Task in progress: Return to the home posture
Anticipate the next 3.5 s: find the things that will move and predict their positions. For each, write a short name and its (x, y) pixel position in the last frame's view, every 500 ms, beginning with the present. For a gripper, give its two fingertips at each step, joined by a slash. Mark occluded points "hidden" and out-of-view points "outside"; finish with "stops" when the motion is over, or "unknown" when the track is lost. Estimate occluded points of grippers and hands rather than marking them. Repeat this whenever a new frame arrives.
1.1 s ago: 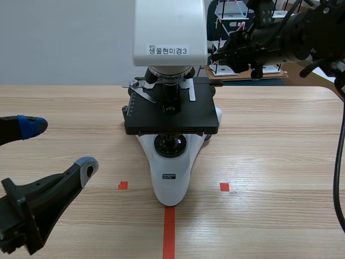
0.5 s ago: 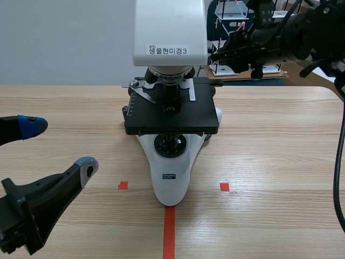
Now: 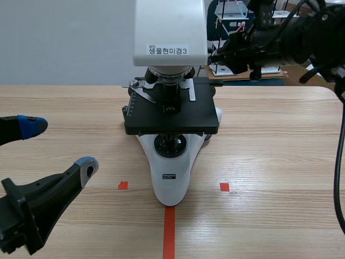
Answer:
robot's right gripper: (214, 59)/(214, 59) (228, 79)/(253, 66) (238, 139)/(282, 99) (248, 166)/(292, 115) stops

